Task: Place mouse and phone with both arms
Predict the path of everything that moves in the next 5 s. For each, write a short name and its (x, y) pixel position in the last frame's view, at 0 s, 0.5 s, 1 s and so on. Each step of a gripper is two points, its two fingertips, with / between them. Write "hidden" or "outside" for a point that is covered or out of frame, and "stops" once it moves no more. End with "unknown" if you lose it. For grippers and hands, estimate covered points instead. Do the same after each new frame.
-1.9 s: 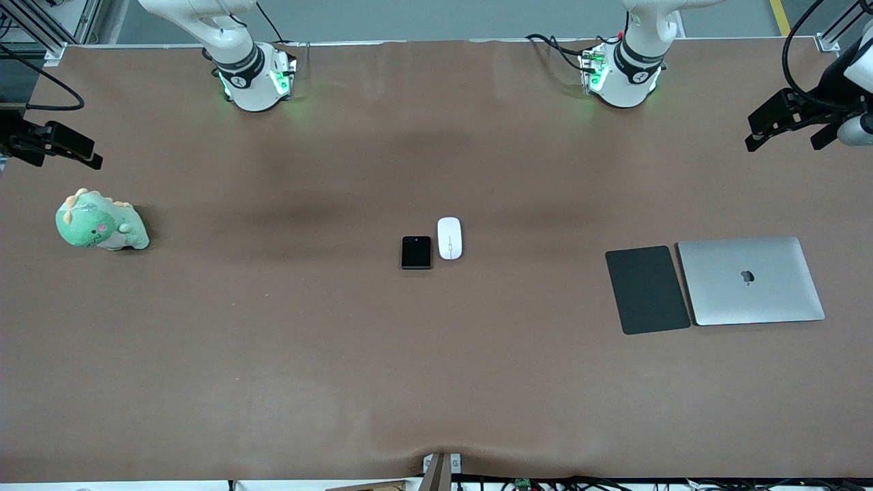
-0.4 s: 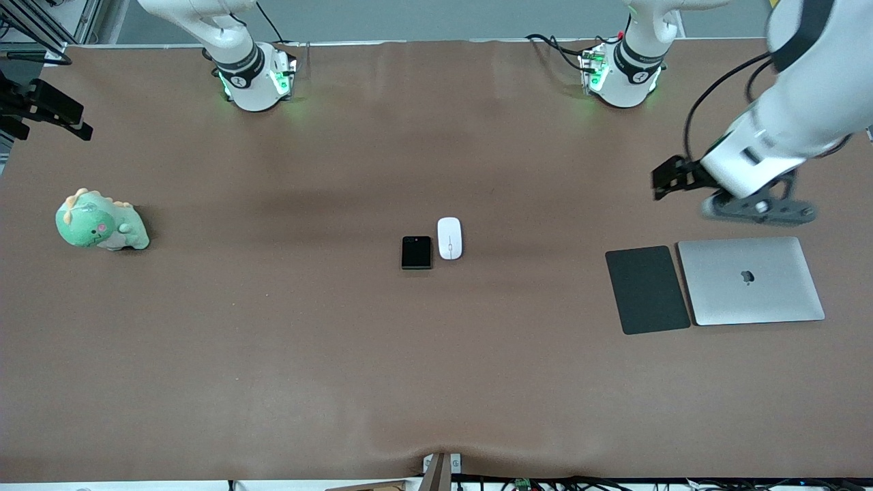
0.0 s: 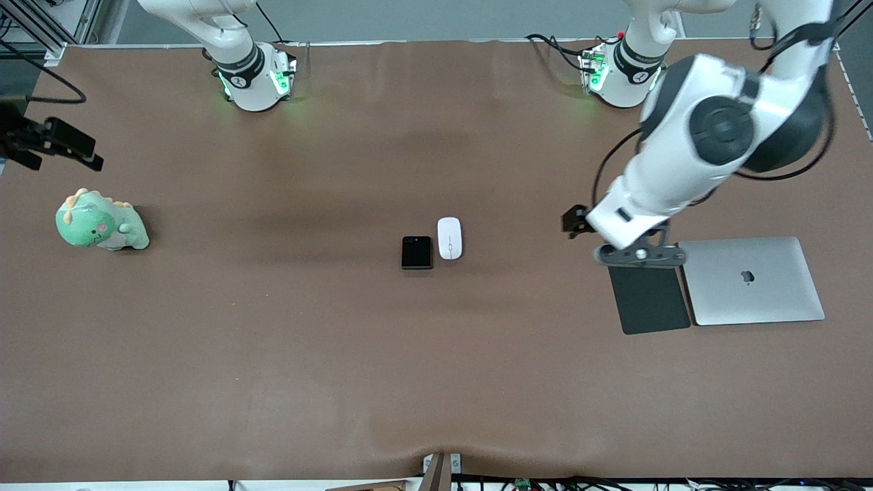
robot's left gripper: (573, 234)/(621, 237) (490, 252)/(532, 250) (456, 255)/(493, 252) (439, 252)/(474, 249) (434, 248)/(468, 245) (434, 246)/(466, 244) (436, 247)/(463, 245) (438, 247)/(461, 246) (441, 251)/(462, 249) (464, 270)/(488, 267) (531, 290)/(558, 288)
robot's right gripper: (44, 166)/(100, 167) (104, 210)/(152, 207) (156, 252)/(201, 247) (206, 274)/(250, 267) (239, 267)/(284, 256) (255, 270)/(298, 258) (303, 281)/(343, 274) (311, 277)/(349, 271) (325, 271)/(362, 267) (336, 268)/(373, 267) (378, 268)/(414, 265)

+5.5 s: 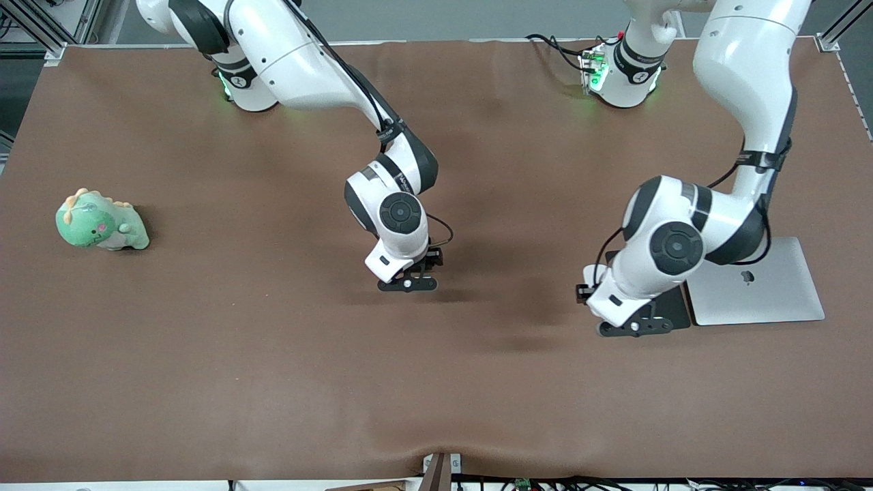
white computer mouse: (597, 285) (628, 290) (643, 292) stops
small black phone: hidden hidden hidden hidden hidden (351, 270) (239, 281) (192, 278) (173, 263) (165, 254) (170, 254)
robot's left gripper: (585, 301)/(612, 299) (632, 305)/(657, 302) (629, 302)/(653, 299) (639, 303)/(662, 300) (639, 304)/(662, 301) (633, 307)/(668, 302) (656, 316)/(695, 311) (702, 302)/(749, 294) (733, 244)/(791, 237) (744, 193)/(805, 189) (723, 165)/(782, 165)
robot's right gripper: (393, 267)/(429, 266) (400, 266)/(435, 267) (397, 265)/(432, 265) (402, 264)/(431, 265) (403, 267)/(432, 268) (330, 286)/(362, 289) (218, 296)/(249, 303) (176, 293)/(205, 296) (153, 277)/(181, 278) (152, 264)/(179, 265) (153, 265)/(182, 267)

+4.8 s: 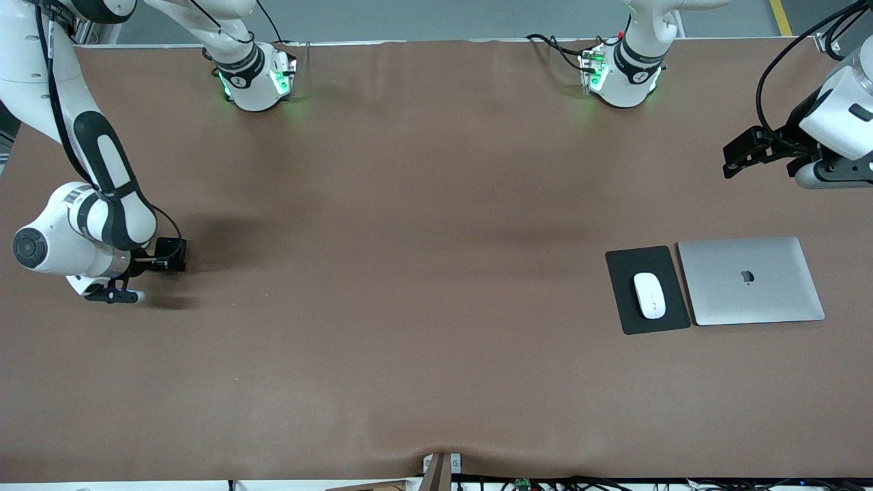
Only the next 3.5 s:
robot's left gripper: (727, 174)/(786, 172) (718, 159)/(777, 158) (728, 158)/(786, 156) stops
robot's right gripper: (155, 266)/(181, 267) (147, 273)/(180, 274) (120, 281)/(160, 280) (85, 243)/(133, 244) (71, 194)/(124, 195) (58, 175)/(112, 177) stops

